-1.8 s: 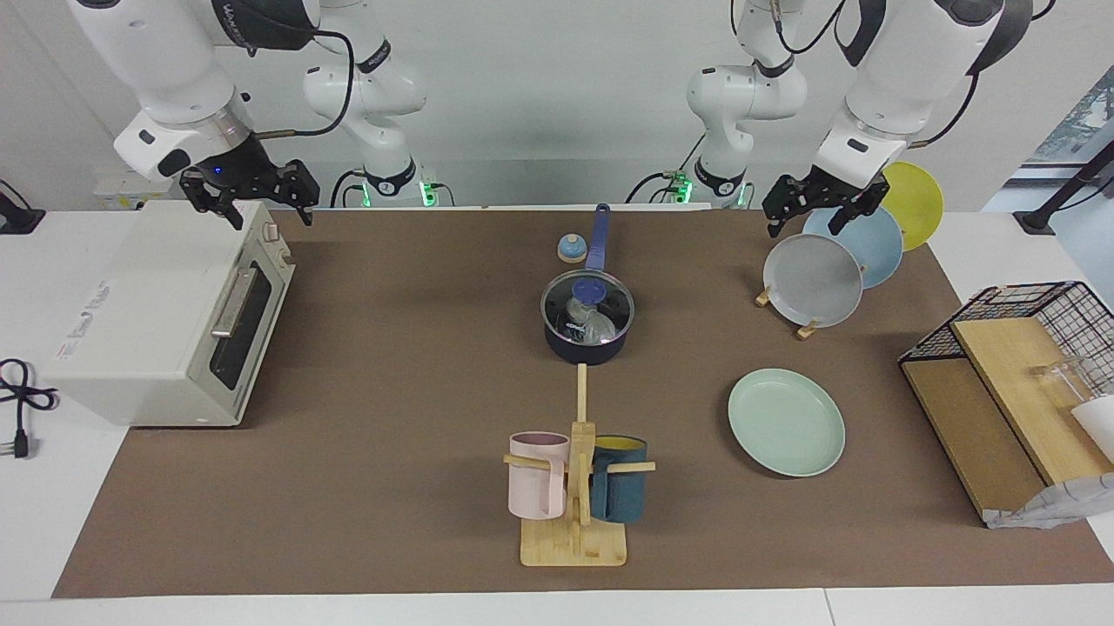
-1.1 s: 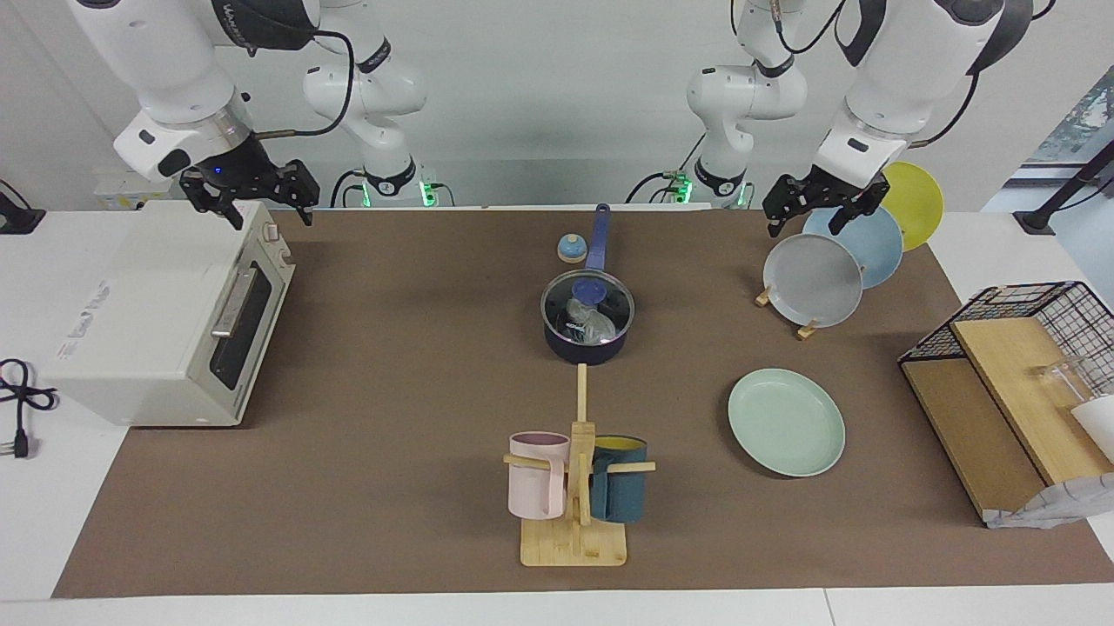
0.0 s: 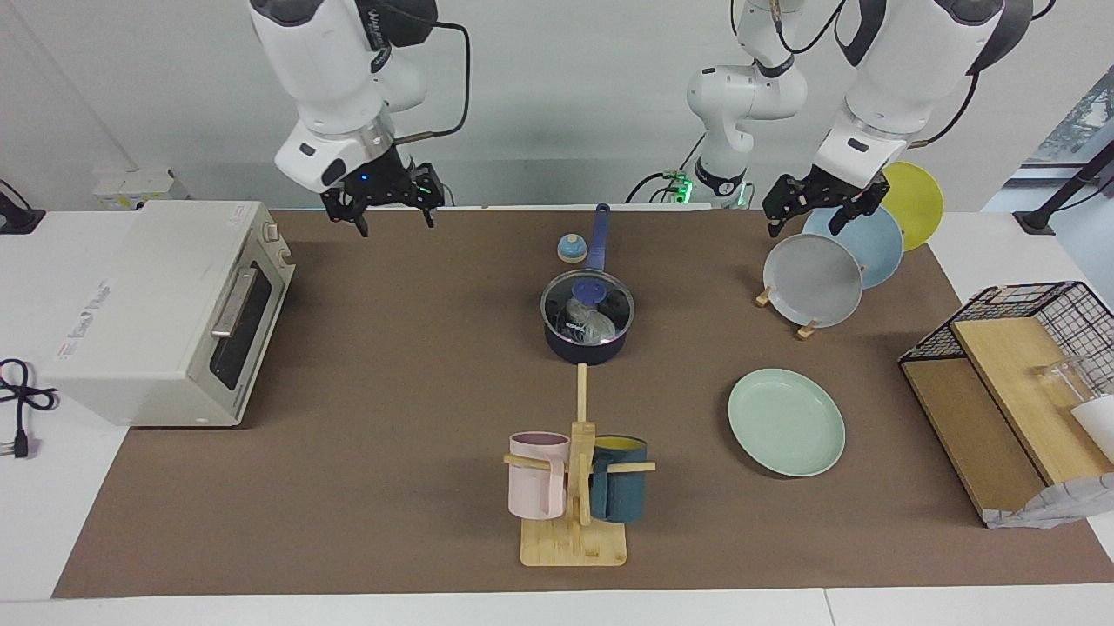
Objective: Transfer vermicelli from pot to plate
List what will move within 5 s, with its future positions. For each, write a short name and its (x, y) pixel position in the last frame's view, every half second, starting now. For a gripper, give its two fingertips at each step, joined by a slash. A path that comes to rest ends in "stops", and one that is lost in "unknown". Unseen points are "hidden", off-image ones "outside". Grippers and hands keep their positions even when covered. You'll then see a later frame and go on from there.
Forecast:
glass lid with blue knob: (588, 306) (588, 306) (588, 306) (588, 306) (588, 306) (588, 306) (582, 307) (555, 314) (481, 333) (386, 359) (372, 372)
robot's left gripper: (776, 234)/(833, 231) (776, 234)/(833, 231) (776, 234)/(833, 231) (776, 234)/(833, 231) (779, 235)/(835, 231) (781, 236)/(838, 232) (781, 236)/(838, 232) (782, 237)/(839, 234) (715, 247)/(772, 246) (591, 308)/(641, 305) (577, 328)/(624, 326)
robot's right gripper: (380, 235)/(440, 227) (507, 268)/(564, 263) (550, 285)/(603, 281) (568, 287)/(617, 281) (564, 294)/(612, 288) (568, 299)/(607, 294) (573, 299)/(603, 295) (553, 300)/(584, 297) (456, 323)/(490, 317) (361, 355)/(395, 345) (364, 364)/(395, 355)

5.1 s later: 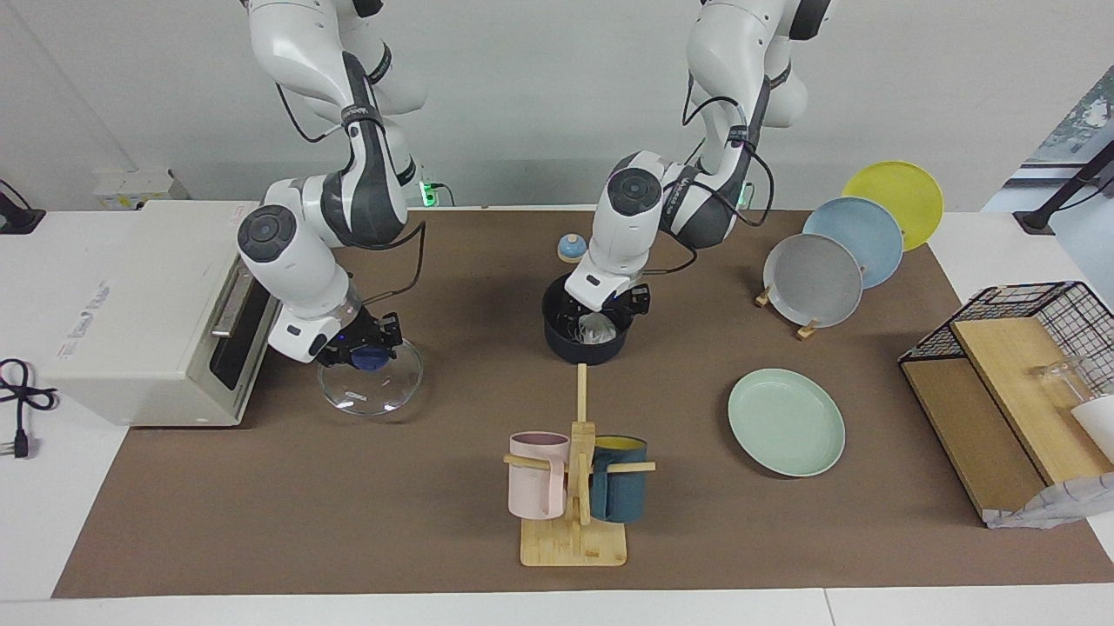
white vermicelli bundle: (590, 320) (590, 320) (590, 320) (589, 316) (606, 303) (703, 317) (772, 373) (785, 407) stops
robot's left gripper: (575, 329)/(622, 326) (571, 332)/(616, 329) (585, 335)/(602, 334) (588, 325)/(594, 325) (630, 297)/(637, 296) (759, 335)/(766, 333) (806, 396)/(813, 395) (799, 417)/(805, 417) (788, 416)/(808, 416) (803, 348)/(857, 347) (820, 254)/(878, 252)
robot's right gripper: (361, 366)/(392, 356) (363, 367)/(393, 357) (351, 370)/(398, 354) (306, 335)/(361, 318) (269, 249)/(330, 240) (255, 246)/(316, 240) (238, 247)/(299, 243) (229, 237)/(291, 235) stops

